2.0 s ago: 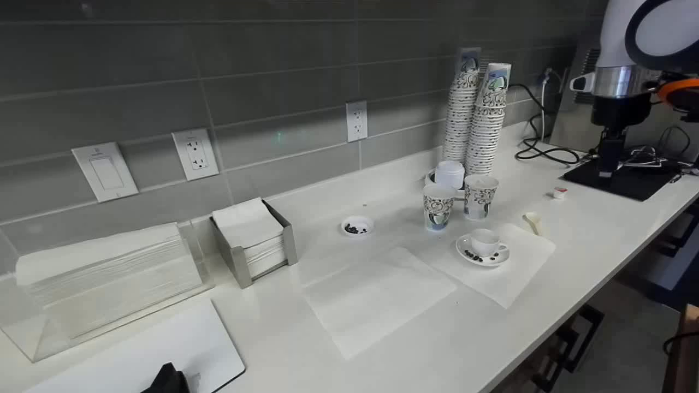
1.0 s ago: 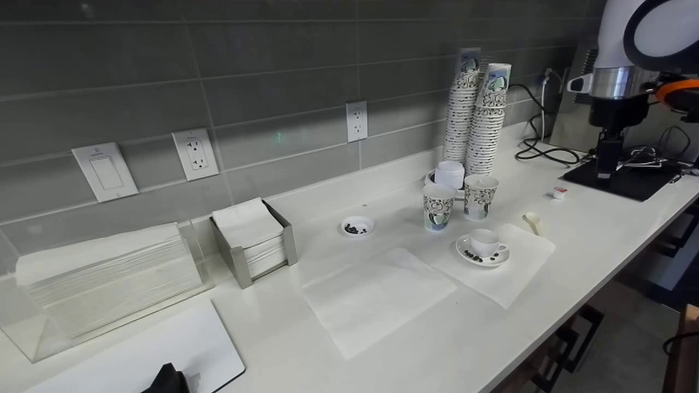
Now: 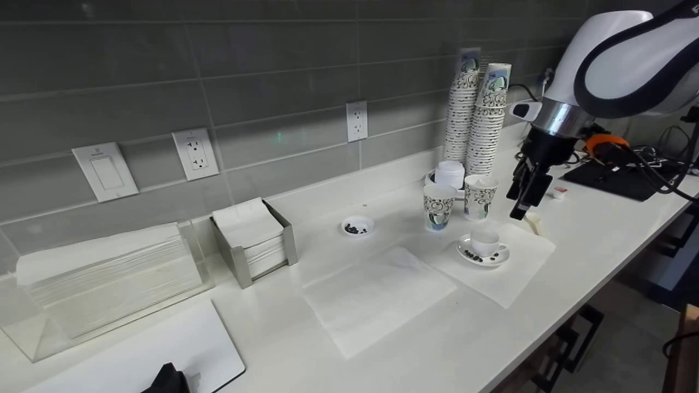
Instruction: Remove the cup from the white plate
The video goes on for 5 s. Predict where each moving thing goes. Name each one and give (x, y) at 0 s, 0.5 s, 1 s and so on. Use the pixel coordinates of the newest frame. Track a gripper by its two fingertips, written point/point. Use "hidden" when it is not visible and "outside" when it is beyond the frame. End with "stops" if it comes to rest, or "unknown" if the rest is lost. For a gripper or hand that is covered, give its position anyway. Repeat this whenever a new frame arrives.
gripper: (512, 199)/(516, 217) (512, 211)/(514, 228) (513, 214)/(516, 231) (510, 218)/(512, 235) (516, 221)/(514, 238) (516, 231)/(514, 248) (508, 234)/(506, 252) (507, 238)/(503, 256) (505, 241)/(501, 255) (503, 245)/(501, 254) (502, 250)/(501, 252)

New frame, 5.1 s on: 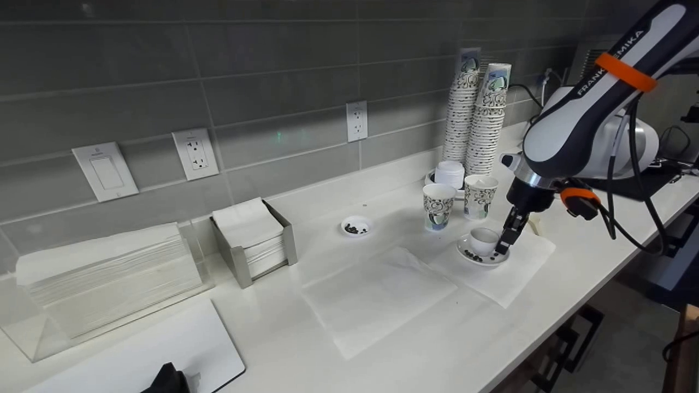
small white ceramic cup: (485, 241) (473, 238) (461, 234) (446, 246) (429, 264) (412, 275) (392, 277) (372, 279) (352, 287) (339, 291) (332, 290)
gripper: (502, 250)/(501, 252) (498, 245)/(497, 247) (482, 237)/(482, 240) (462, 249)/(463, 252) (448, 271)/(450, 275) (436, 278)/(438, 282) (432, 277)/(434, 281) (396, 278)/(398, 282) (371, 286)/(373, 290) (358, 292)/(359, 296) (351, 291)/(352, 295)

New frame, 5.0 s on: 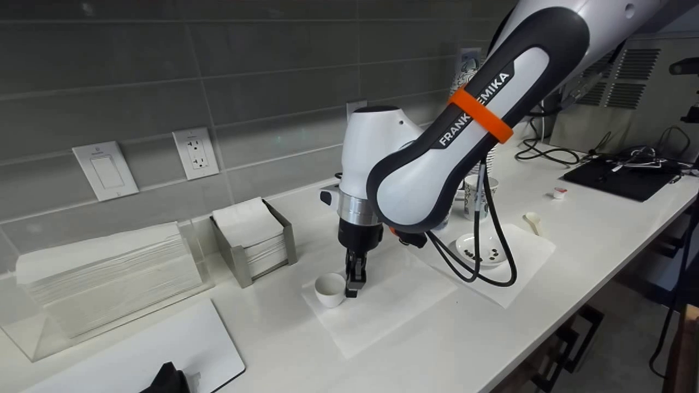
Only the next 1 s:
gripper: (351, 291)/(352, 295) (348, 287)/(349, 297) (357, 268)/(359, 293)

